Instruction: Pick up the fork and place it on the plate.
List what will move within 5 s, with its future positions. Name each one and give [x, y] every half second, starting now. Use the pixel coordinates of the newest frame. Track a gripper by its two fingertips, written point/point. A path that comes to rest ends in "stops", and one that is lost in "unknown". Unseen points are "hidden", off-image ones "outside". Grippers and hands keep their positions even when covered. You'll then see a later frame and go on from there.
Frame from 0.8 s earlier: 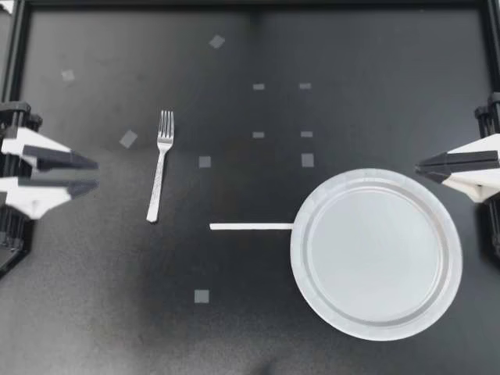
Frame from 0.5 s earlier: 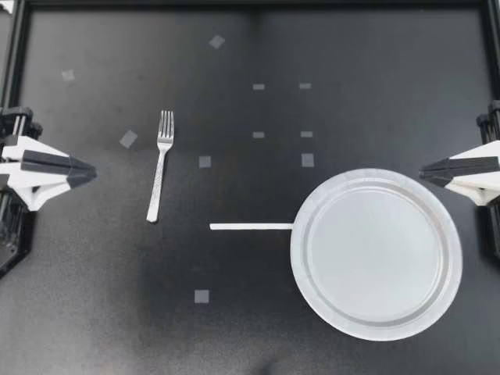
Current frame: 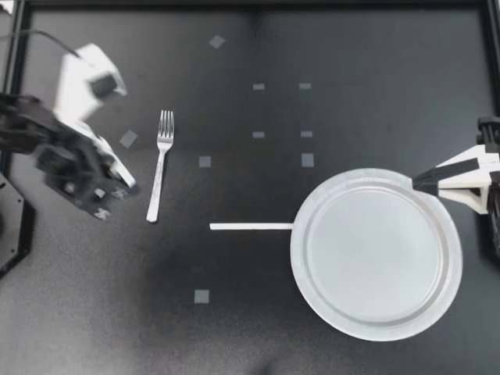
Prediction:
silver fork: [160, 166] [160, 166] [160, 166] [160, 166] [160, 166] [156, 166] [187, 151] [303, 128] [315, 120] [321, 123] [333, 127]
robot's left gripper: [137, 188]/[137, 189] [149, 166]/[180, 186] [143, 160]/[173, 179] [147, 157]/[176, 176] [148, 151]/[177, 170] [148, 160]/[162, 169] [174, 167]/[176, 169] [310, 126]/[311, 130] [308, 114]/[309, 119] [323, 131]/[324, 136] [336, 125]/[337, 131]
robot's right gripper: [422, 183]/[422, 183] [426, 188]/[426, 185] [431, 187]/[431, 185] [430, 191]/[430, 189] [431, 196]/[430, 193] [431, 197]/[431, 195] [432, 196]/[431, 193] [400, 197]/[397, 180] [344, 190]/[344, 155] [316, 181]/[317, 146] [340, 193]/[339, 159]

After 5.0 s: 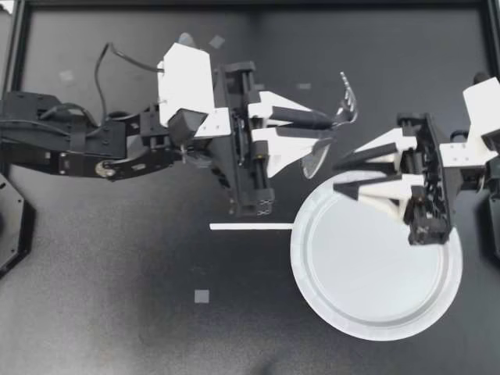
silver fork: [333, 127] [335, 130] [336, 134] [338, 137] [364, 178] [390, 219] [414, 251] [427, 244] [422, 256] [418, 269] [415, 276]
robot's left gripper: [336, 125]/[337, 131] [343, 126]/[344, 131] [344, 131]/[345, 137] [341, 130]/[345, 153] [315, 118]/[323, 187] [273, 127]/[280, 192] [256, 123]/[264, 188] [254, 126]/[261, 189] [249, 124]/[257, 187] [248, 122]/[256, 185] [239, 120]/[247, 183]
robot's right gripper: [340, 193]/[339, 159] [330, 183]/[330, 150] [322, 175]/[322, 158] [327, 175]/[327, 170] [364, 186]/[365, 181] [433, 226]/[435, 223] [458, 305]/[461, 301] [469, 287]/[473, 283] [484, 294]/[488, 291] [462, 324]/[466, 321] [455, 328]/[459, 325]

